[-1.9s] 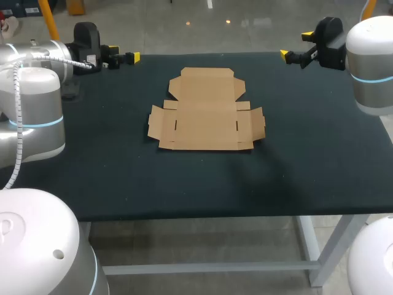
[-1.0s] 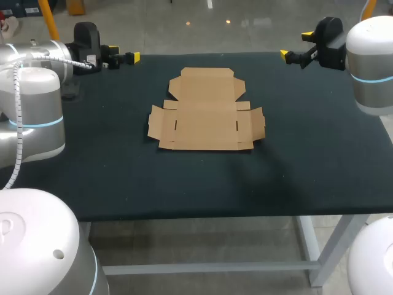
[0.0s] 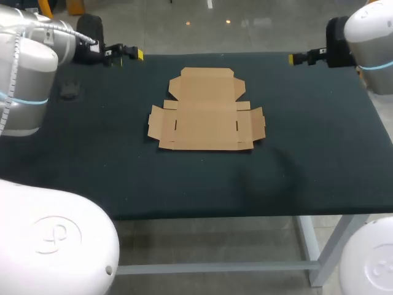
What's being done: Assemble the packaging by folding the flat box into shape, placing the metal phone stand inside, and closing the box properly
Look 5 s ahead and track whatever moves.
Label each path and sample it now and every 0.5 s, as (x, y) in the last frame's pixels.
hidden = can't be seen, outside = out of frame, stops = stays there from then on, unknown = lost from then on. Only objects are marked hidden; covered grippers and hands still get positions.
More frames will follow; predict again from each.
robot's left gripper: (127, 58) (128, 68) (128, 67) (134, 73) (136, 83) (138, 89) stops
robot's right gripper: (305, 57) (308, 71) (309, 69) (314, 76) (310, 83) (307, 86) (305, 89) (292, 100) (279, 110) (270, 118) (264, 118)

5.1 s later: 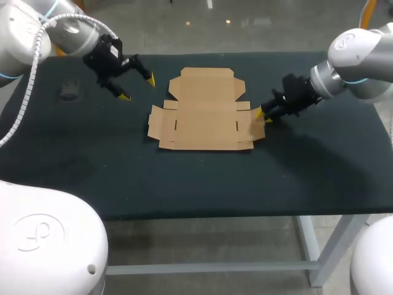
flat brown cardboard box: (206, 112) (202, 117) (200, 127) (198, 133) (198, 133) (198, 133) (196, 134) (194, 139) (193, 144) stops
robot's right gripper: (263, 118) (258, 121) (258, 130) (257, 139) (263, 132) (260, 129) (254, 136) (251, 140) (248, 148) stops

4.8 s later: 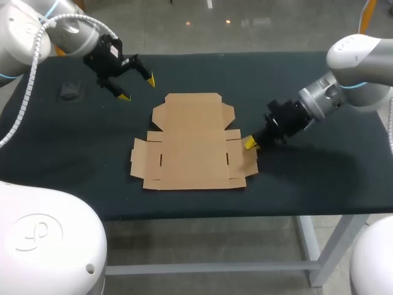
robot's left gripper: (138, 89) (138, 89) (138, 89) (123, 94) (120, 100) (121, 99) (124, 112) (128, 121) (130, 124) (133, 129) (137, 132)
robot's right gripper: (251, 147) (252, 143) (274, 119) (281, 101) (270, 102) (270, 101) (260, 109) (253, 116) (253, 123) (254, 129) (250, 133)

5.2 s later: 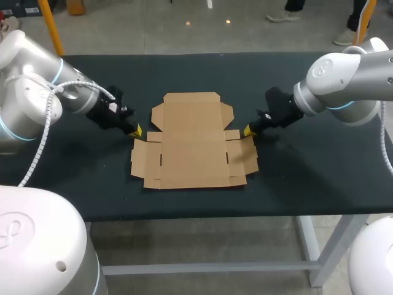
robot's left gripper: (137, 132) (139, 136) (142, 137) (142, 137) (144, 137) (145, 137) (146, 137) (144, 135) (146, 134) (151, 134) (154, 134)
robot's right gripper: (249, 133) (247, 134) (245, 135) (242, 136) (242, 136) (241, 134) (240, 133) (239, 133) (239, 133) (237, 133) (235, 132)

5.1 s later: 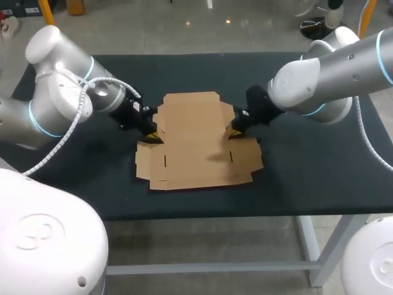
robot's left gripper: (155, 134) (157, 133) (159, 133) (163, 133) (165, 134) (165, 135) (165, 136) (165, 136) (165, 137) (164, 135) (154, 127)
robot's right gripper: (234, 132) (233, 132) (231, 132) (228, 132) (227, 132) (230, 131) (226, 131) (221, 132) (219, 135) (222, 131) (238, 124)

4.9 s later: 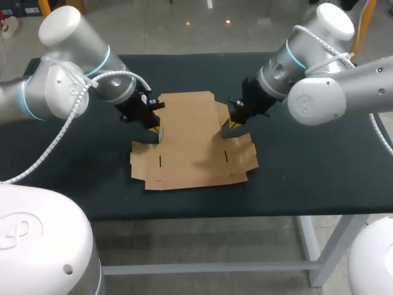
robot's left gripper: (156, 128) (141, 127) (132, 146) (130, 168) (127, 184) (134, 189) (138, 191) (141, 192) (142, 190) (142, 189) (145, 188)
robot's right gripper: (234, 125) (252, 127) (265, 142) (272, 159) (269, 170) (262, 175) (257, 177) (254, 179) (253, 179) (252, 178) (249, 175)

